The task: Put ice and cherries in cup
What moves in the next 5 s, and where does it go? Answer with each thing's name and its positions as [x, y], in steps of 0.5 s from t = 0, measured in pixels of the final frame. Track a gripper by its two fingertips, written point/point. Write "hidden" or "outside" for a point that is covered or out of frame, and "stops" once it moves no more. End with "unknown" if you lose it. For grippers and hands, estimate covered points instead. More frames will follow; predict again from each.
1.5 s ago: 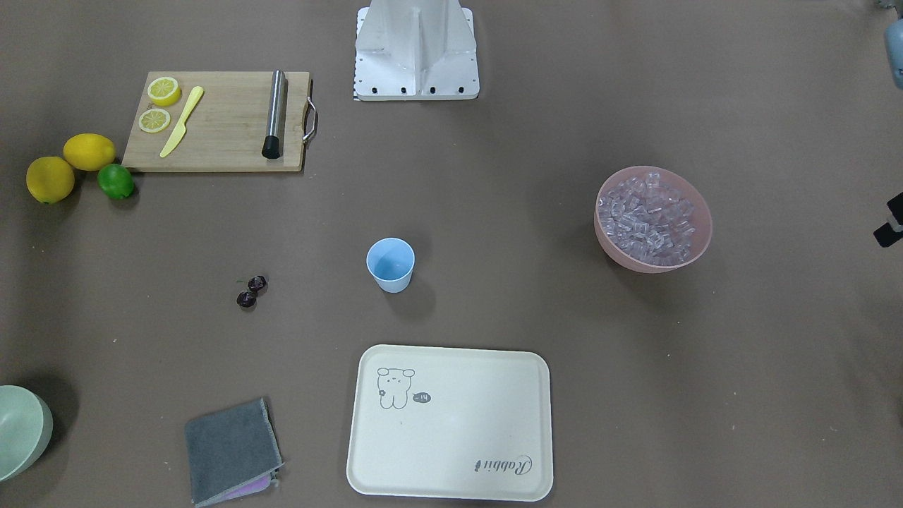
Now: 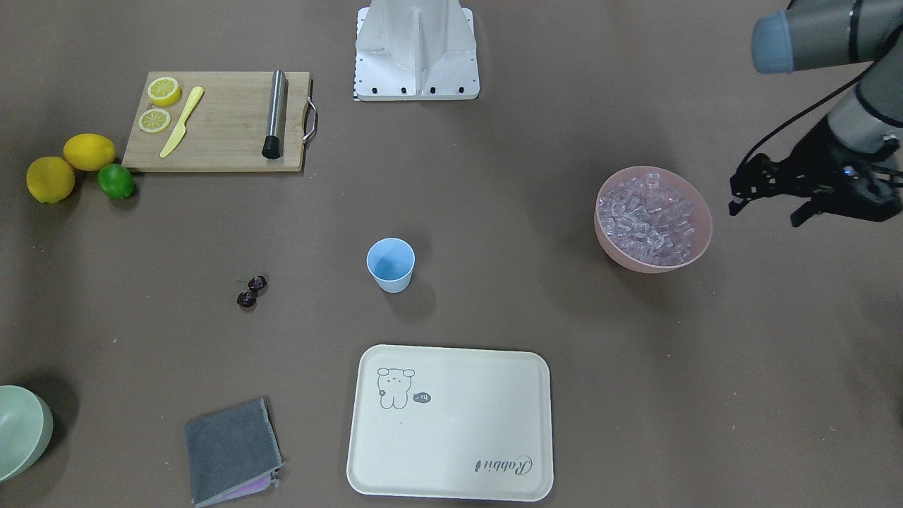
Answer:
small clear ice cube: [655, 183] [655, 183] [655, 183] [655, 183] [655, 183] [655, 184] [655, 185] [655, 186] [649, 192] [641, 201] [632, 210]
robot's left gripper: [789, 223]/[731, 212] [713, 201]/[660, 192] [686, 197]/[640, 191] [684, 194]/[644, 189] [677, 191]/[639, 186] [670, 190]/[637, 185] [663, 190]/[642, 187] [664, 190]/[644, 187] [661, 190]/[650, 188] [661, 194]/[650, 192] [615, 227]/[603, 225]

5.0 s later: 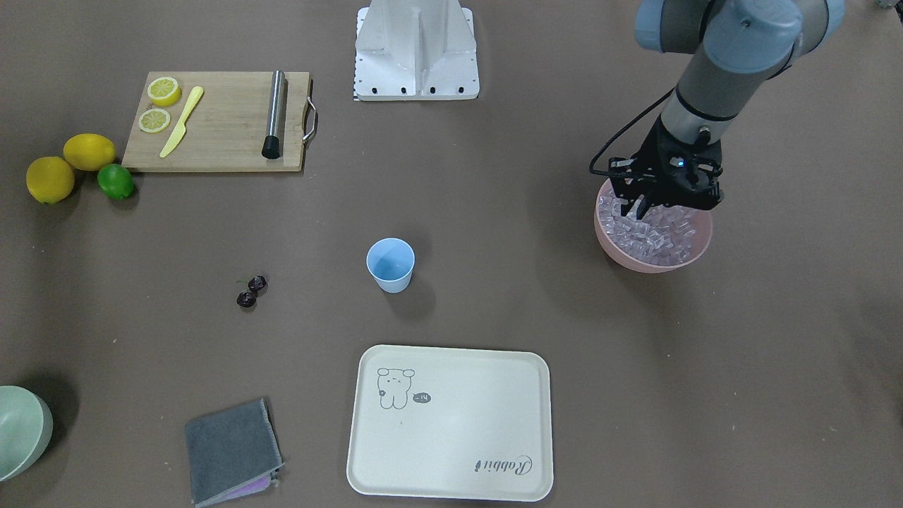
small clear ice cube: [632, 210] [547, 219] [461, 228] [399, 238] [395, 253] [390, 268] stops
robot's left gripper: [612, 228]/[600, 226] [518, 252]/[504, 250] [440, 253]/[427, 252] [403, 243]/[390, 242] [401, 259]/[389, 258] [399, 257]/[384, 254] [450, 263]/[409, 256] [606, 251]/[561, 244] [698, 228]/[652, 219] [687, 233]/[638, 225] [686, 225]/[638, 219]

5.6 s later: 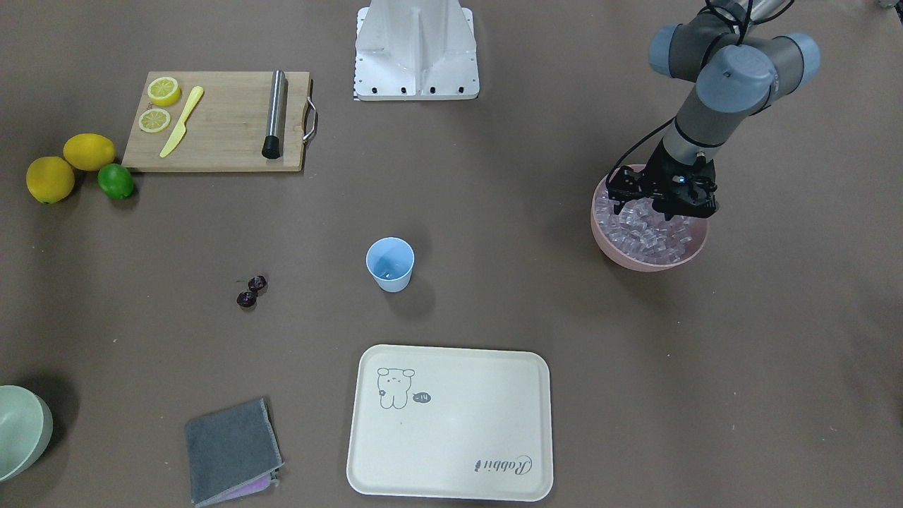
large clear ice cube: [634, 210] [632, 210] [630, 209] [619, 214] [582, 230] [520, 250] [415, 277] [393, 280] [399, 276] [395, 270] [391, 264]
robot's left gripper: [664, 218]/[618, 212] [656, 220]/[617, 214] [641, 219]/[618, 216] [636, 214]/[613, 210] [624, 233]/[597, 228] [524, 254]/[492, 249] [409, 289]/[377, 284] [400, 294]/[370, 290] [416, 286]/[388, 282] [411, 278]/[383, 273] [407, 272]/[379, 267]

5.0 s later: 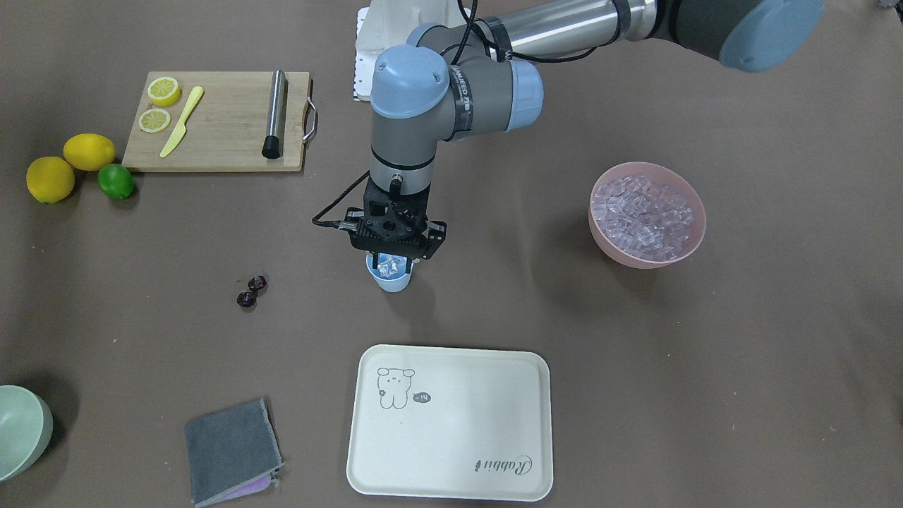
pair of dark cherries: [251, 291] [251, 291] [251, 291] [251, 291] [251, 291] [251, 291] [251, 291] [253, 292] [254, 294] [262, 289] [284, 271]
robot's left gripper: [407, 272]/[379, 267] [406, 268]/[375, 262] [468, 267]/[410, 256] [593, 270]/[535, 258] [615, 269]/[557, 257] [613, 268]/[556, 256] [613, 269]/[556, 257] [611, 267]/[554, 255] [607, 266]/[550, 254] stops
robot's right gripper: outside outside outside [152, 231]/[90, 247] [253, 255]/[199, 264] [282, 263]/[230, 269] [282, 273]/[232, 278] [280, 281]/[234, 286] [268, 287]/[247, 289] [257, 289]/[255, 289] [256, 281]/[255, 281]

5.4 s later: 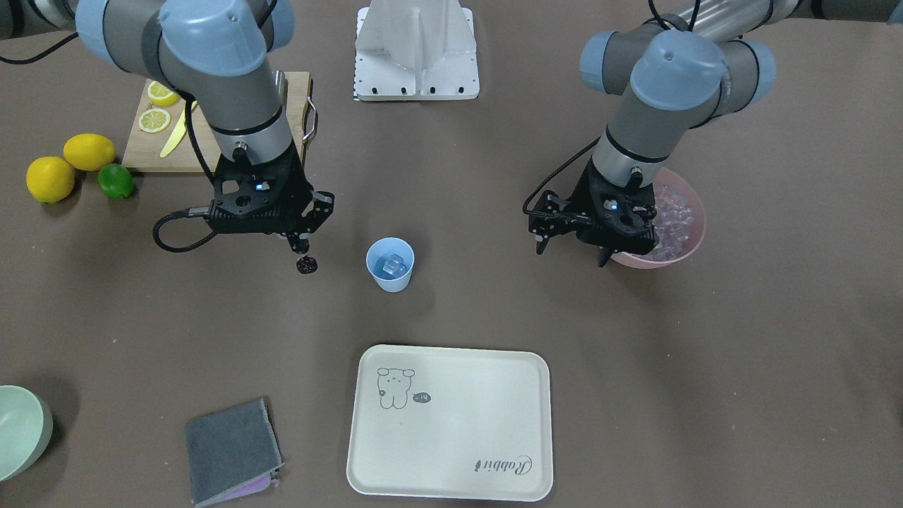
pair of dark cherries: [303, 255] [349, 250] [391, 247] [398, 263] [395, 266] stops
robot's left gripper: [598, 265]/[542, 253] [600, 268]/[543, 257] [600, 269]/[543, 257] [598, 269]/[541, 257] [598, 268]/[541, 256] [629, 263]/[572, 252] [787, 254]/[727, 240] outside outside outside outside
robot's right gripper: [300, 249]/[298, 249] [367, 229]/[365, 229] [391, 240]/[390, 240] [398, 256]/[395, 256] [411, 254]/[381, 257] [320, 282]/[255, 288] outside outside outside outside outside

